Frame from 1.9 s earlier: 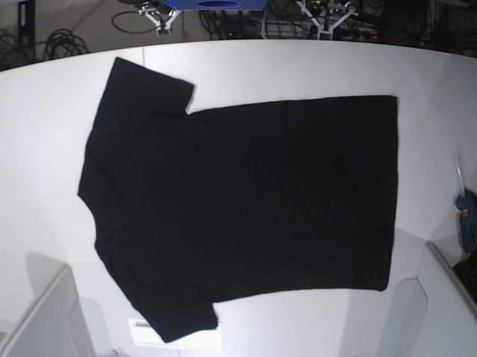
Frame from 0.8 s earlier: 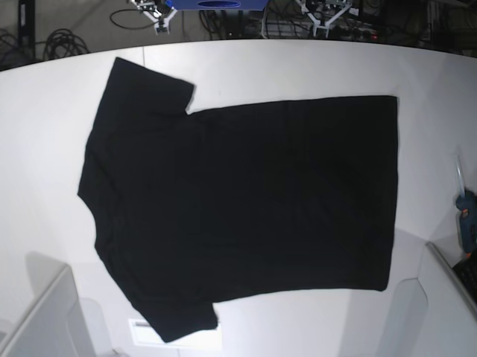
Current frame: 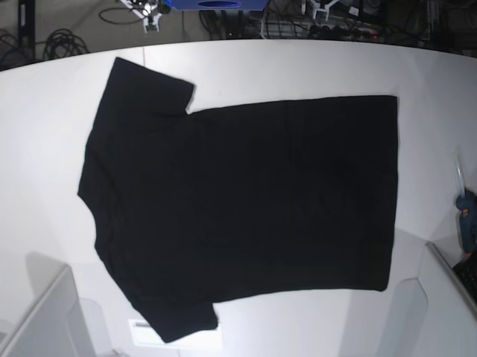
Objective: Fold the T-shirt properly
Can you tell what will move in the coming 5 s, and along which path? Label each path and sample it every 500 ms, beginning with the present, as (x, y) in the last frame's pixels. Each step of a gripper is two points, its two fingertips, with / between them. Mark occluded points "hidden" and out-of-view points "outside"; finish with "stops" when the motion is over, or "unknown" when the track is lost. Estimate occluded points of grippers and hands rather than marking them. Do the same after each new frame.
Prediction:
black T-shirt: (233, 198) (233, 198) (233, 198) (233, 198) (233, 198) (233, 198) (233, 198) (233, 198) (233, 198) (237, 194) (241, 182)
robot's left gripper: outside outside (378, 9)/(378, 9) (426, 54)/(426, 54) (438, 74)/(415, 76) (438, 75)/(418, 78) (429, 78)/(411, 83) (414, 91)/(396, 96) (400, 105)/(383, 111) (384, 107)/(384, 107) (394, 89)/(393, 89)
robot's right gripper: (156, 7)/(156, 7) outside (83, 37)/(83, 37) (82, 93)/(82, 93) (86, 120)/(79, 107) (101, 107)/(92, 95) (119, 100)/(112, 94) (119, 95)/(119, 94) (119, 94)/(118, 94) (117, 95)/(117, 94) (116, 81)/(116, 81)

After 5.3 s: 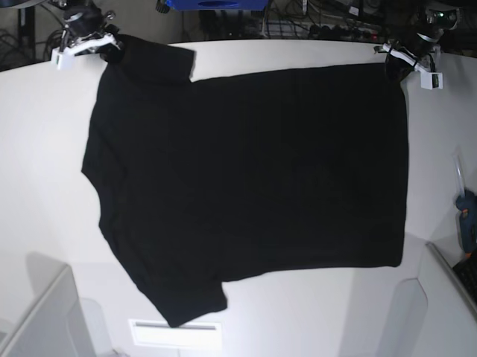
black T-shirt: (241, 173) (241, 165) (243, 163) (243, 167) (246, 182) (250, 199) (250, 203) stops
robot's left gripper: (391, 81)/(390, 81) (390, 66)/(389, 66) (401, 71)/(400, 71) (400, 88)/(399, 88) (404, 116)/(403, 116) (416, 133)/(415, 134) (419, 148)/(418, 148) (411, 166)/(410, 166) (409, 163)/(408, 163) (434, 166)/(404, 178) (438, 116)/(412, 132)
robot's right gripper: (110, 67)/(110, 66) (115, 53)/(115, 53) (119, 62)/(118, 62) (122, 107)/(121, 107) (122, 155)/(122, 154) (119, 181)/(118, 181) (135, 202)/(134, 202) (129, 204)/(129, 203) (129, 204)/(129, 203) (124, 200)/(115, 193) (109, 150)/(98, 135)

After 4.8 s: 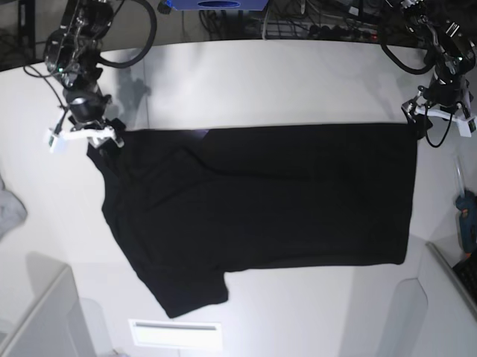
black T-shirt: (250, 204) (250, 204) (250, 204) (250, 197) (250, 191) (251, 169) (252, 143) (254, 136) stops
robot's left gripper: (442, 124)/(415, 140) (433, 113)/(409, 129) (423, 127)/(399, 144) (406, 137)/(398, 143) (404, 133)/(403, 134) (411, 101)/(410, 102) (412, 83)/(411, 84) (412, 77)/(411, 77) (425, 77)/(398, 82) outside/(458, 93) (470, 111)/(470, 111)
robot's right gripper: (107, 167)/(98, 157) (108, 142)/(99, 125) (104, 157)/(96, 140) (103, 162)/(96, 145) (95, 144)/(94, 142) (93, 106)/(93, 105) (93, 85)/(92, 84) (94, 81)/(93, 80) (96, 85)/(87, 73) (55, 112)/(47, 99) (96, 215)/(82, 202)

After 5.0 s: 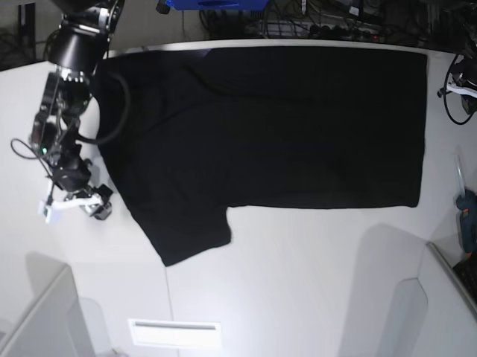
robot's left gripper: (470, 111)/(470, 111) (472, 107)/(461, 112) outside/(457, 118) (470, 160)/(444, 171) (435, 196)/(410, 206) (430, 197)/(406, 207) (419, 204)/(402, 210) (409, 206)/(407, 207) (412, 205)/(411, 205) (422, 194)/(421, 194) (433, 187)/(432, 188)
robot's right gripper: (96, 215)/(82, 202) (138, 242)/(120, 230) (154, 234)/(134, 227) (144, 226)/(144, 226) (144, 226)/(144, 226) (144, 226)/(144, 226) (144, 225)/(143, 225) (145, 227)/(145, 227) (143, 234)/(143, 234) (133, 225)/(133, 225) (123, 212)/(123, 212)

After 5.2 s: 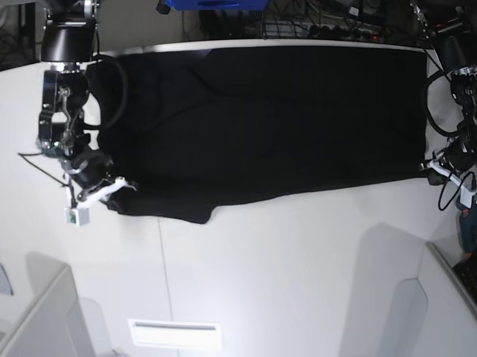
black T-shirt: (254, 125) (256, 110) (259, 101) (261, 97) (262, 95) (263, 93) (263, 92) (263, 92) (264, 100) (258, 133) (256, 135)
robot's left gripper: (431, 184)/(430, 185) (435, 164)/(433, 164) (441, 135)/(440, 135) (436, 118)/(435, 118) (443, 108)/(442, 108) (435, 92)/(434, 92) (436, 93)/(435, 93) (474, 98)/(445, 100) (419, 90)/(419, 90) (406, 136)/(405, 136) (426, 153)/(426, 153)
robot's right gripper: (118, 215)/(118, 215) (107, 184)/(106, 184) (111, 156)/(110, 156) (113, 126)/(113, 126) (109, 121)/(109, 121) (109, 112)/(109, 112) (115, 103)/(111, 101) (107, 120)/(95, 116) (128, 118)/(128, 118) (115, 149)/(115, 149) (110, 169)/(110, 169)

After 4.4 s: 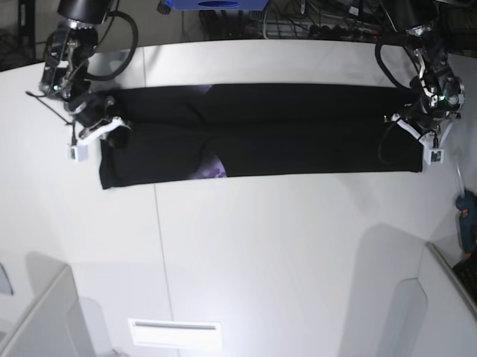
black T-shirt: (259, 132) (256, 134) (254, 136) (254, 136) (257, 136) (255, 135) (233, 135) (227, 135) stops
robot's left gripper: (407, 130)/(407, 130) (420, 156)/(419, 156) (443, 132)/(411, 136) (418, 135)/(396, 139) (410, 138)/(408, 138) (399, 141)/(396, 141) (309, 138)/(306, 138) (279, 145)/(276, 144) (271, 142)/(268, 141) (271, 142)/(268, 141) (268, 137)/(239, 128)
robot's right gripper: (119, 145)/(118, 145) (110, 168)/(110, 168) (126, 169)/(126, 169) (133, 168)/(133, 168) stops

